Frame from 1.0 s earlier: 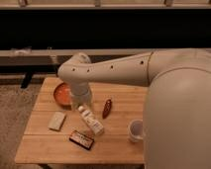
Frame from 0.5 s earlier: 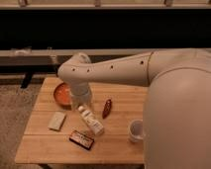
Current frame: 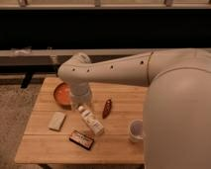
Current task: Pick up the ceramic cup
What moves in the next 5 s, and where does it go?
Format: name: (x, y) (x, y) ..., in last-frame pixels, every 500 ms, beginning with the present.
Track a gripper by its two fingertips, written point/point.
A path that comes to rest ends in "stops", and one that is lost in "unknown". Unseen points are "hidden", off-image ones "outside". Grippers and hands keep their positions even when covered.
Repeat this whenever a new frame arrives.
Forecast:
robot's right gripper: (74, 111)/(94, 109) (74, 111)/(94, 109) (74, 111)/(94, 109) (85, 108)/(105, 108) (110, 108)/(129, 113) (122, 111)/(141, 118) (119, 118)/(139, 126) (120, 122)/(139, 131) (121, 126)/(140, 135) (123, 129)/(135, 134) (129, 128)/(131, 129)

